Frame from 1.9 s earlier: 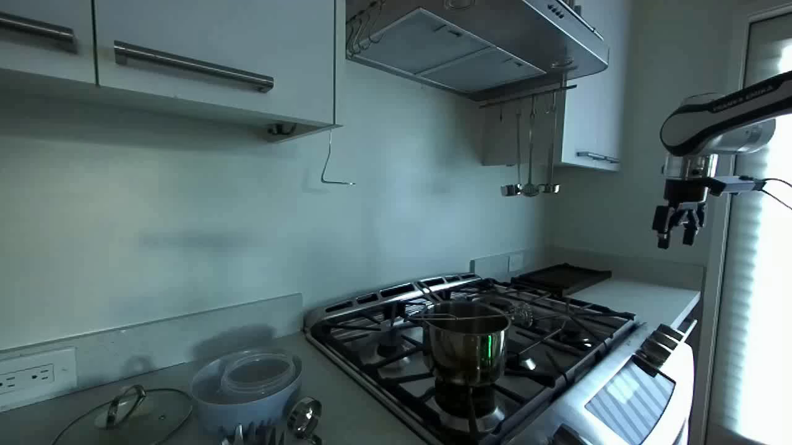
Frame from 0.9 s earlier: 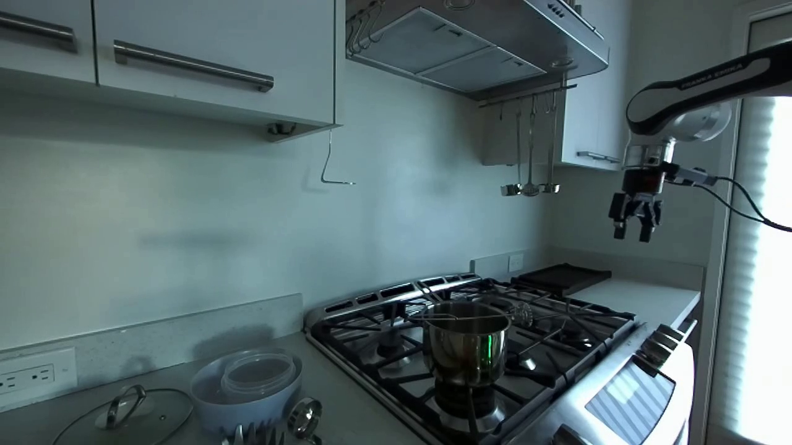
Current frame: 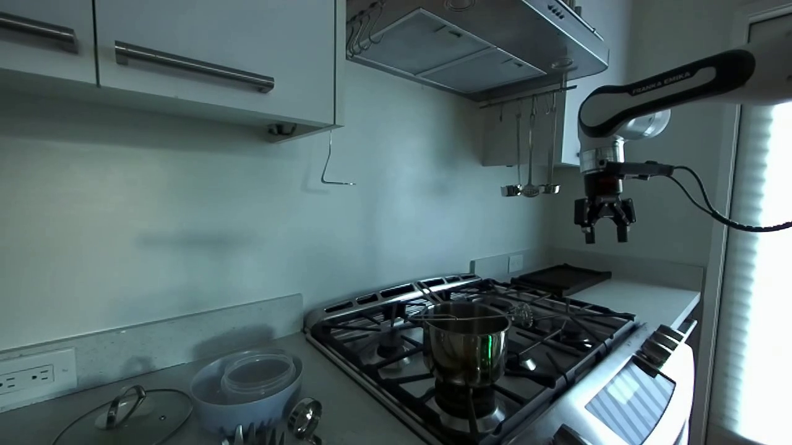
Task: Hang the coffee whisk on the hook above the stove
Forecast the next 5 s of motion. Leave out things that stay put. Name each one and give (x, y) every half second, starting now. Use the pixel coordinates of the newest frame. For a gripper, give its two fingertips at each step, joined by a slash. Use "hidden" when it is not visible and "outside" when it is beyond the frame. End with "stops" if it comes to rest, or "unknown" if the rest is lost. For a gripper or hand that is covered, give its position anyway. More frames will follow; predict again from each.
gripper: (622, 242)/(592, 243) (619, 243)/(588, 245) (611, 250)/(570, 254) (591, 267)/(546, 262) (591, 270)/(545, 264) (572, 268)/(526, 262) (553, 279)/(506, 273) (551, 280)/(505, 274) (546, 294)/(500, 289) (540, 298)/(496, 294) (518, 307)/(479, 300)

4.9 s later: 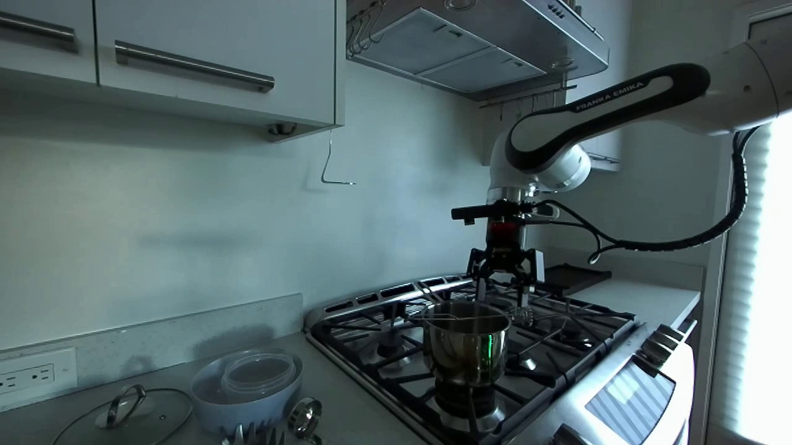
metal wire coffee whisk: (473, 318) (473, 318) (472, 317) (471, 315) (471, 306) (470, 296) (465, 263) (457, 225) (444, 189) (444, 186) (441, 146)
gripper: (521, 307)/(481, 300) (499, 309)/(463, 298) (486, 316)/(456, 304) (472, 320)/(463, 316) (468, 317)/(467, 316) (470, 301)/(469, 301) (470, 267)/(469, 266) (459, 231)/(458, 230) (444, 198)/(443, 197) (444, 196)/(443, 195) (437, 154)/(436, 154)

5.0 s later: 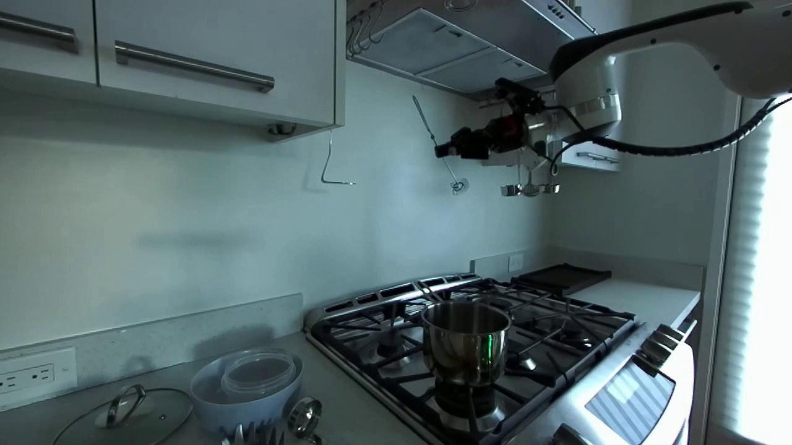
metal wire coffee whisk: (441, 146) (434, 122) (422, 107) (411, 98) (403, 96) (396, 93) (391, 91) (392, 88) stops
gripper: (437, 154)/(436, 154) (430, 128)/(430, 128) (417, 114)/(417, 113) (406, 103)/(405, 103) (399, 95)/(399, 95) (391, 95)/(391, 95) (386, 97)/(386, 97) (387, 93)/(387, 93) stops

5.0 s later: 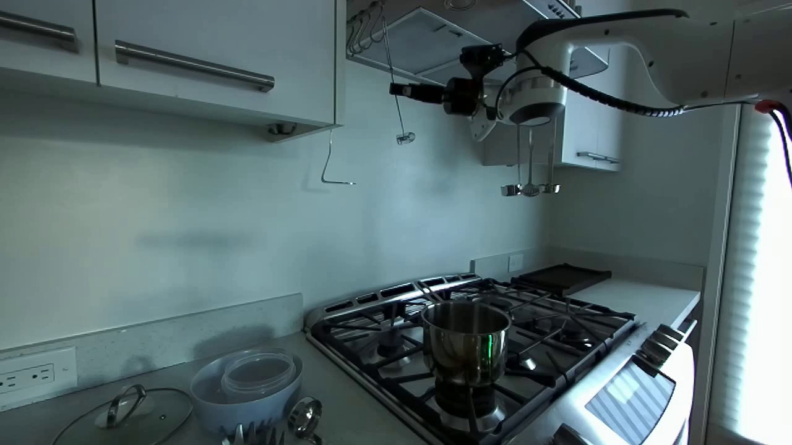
metal wire coffee whisk: (394, 84) (394, 88) (391, 94) (389, 99) (388, 104) (384, 106) (378, 106) (375, 107) (375, 107) (384, 106) (365, 105)
gripper: (391, 89)/(390, 89) (390, 93)/(390, 92) (388, 100)/(387, 99) (385, 104)/(385, 104) (383, 111)/(382, 111) (382, 111)/(381, 111) (386, 116)/(380, 113) (411, 132)/(393, 124) (461, 145)/(431, 132) (489, 149)/(459, 131) (493, 164)/(467, 139)

